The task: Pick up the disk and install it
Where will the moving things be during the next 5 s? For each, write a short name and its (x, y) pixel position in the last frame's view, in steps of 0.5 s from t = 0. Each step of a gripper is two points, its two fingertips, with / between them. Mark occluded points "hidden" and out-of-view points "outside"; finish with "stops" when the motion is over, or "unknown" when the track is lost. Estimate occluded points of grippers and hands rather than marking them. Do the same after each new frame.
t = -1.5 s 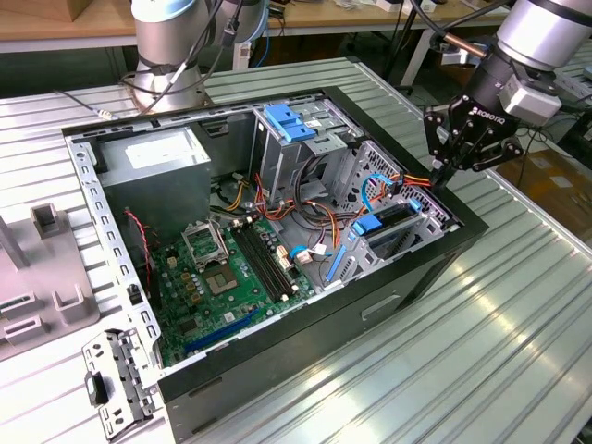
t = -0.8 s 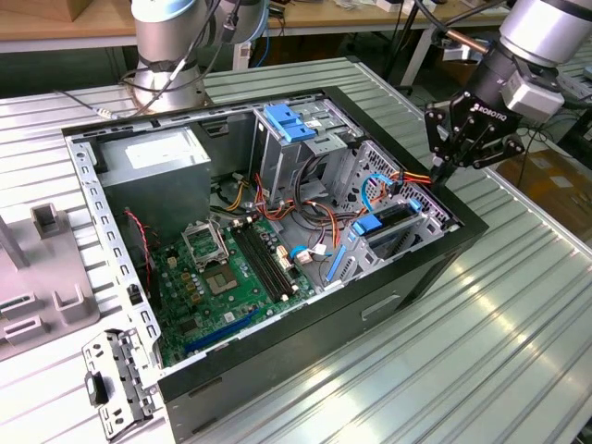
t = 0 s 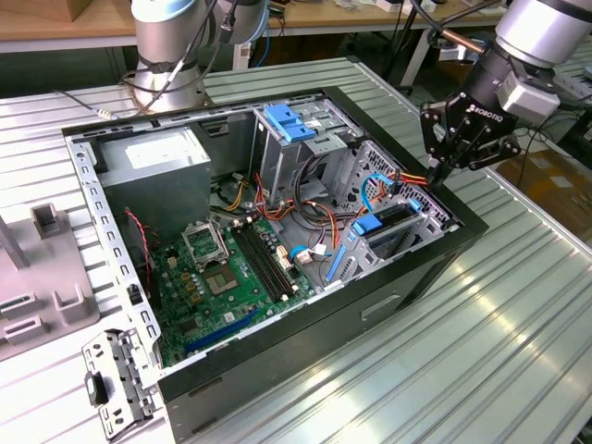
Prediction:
power cable with black connector: (428, 185) (426, 185) (424, 186) (421, 186) (419, 187) (417, 188) (415, 189) (414, 190) (413, 191) stops
gripper: (437, 174)/(442, 176) (432, 177)/(436, 179) (431, 177)/(435, 179) (429, 178)/(434, 180) (428, 179)/(433, 180) (426, 179)/(431, 181) (425, 180)/(430, 182) (423, 181)/(428, 182) stops

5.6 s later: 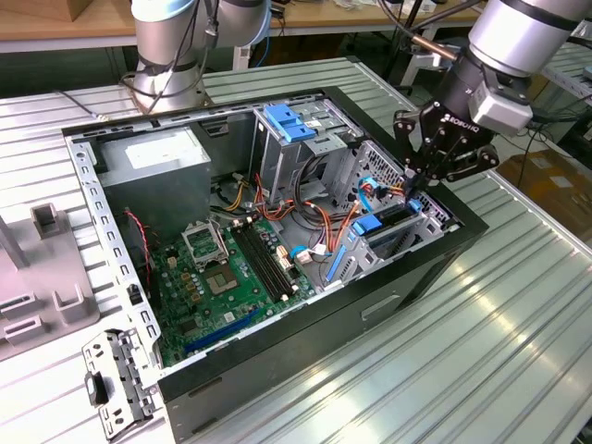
gripper: (417, 185)/(422, 186) (406, 193)/(411, 195) stops

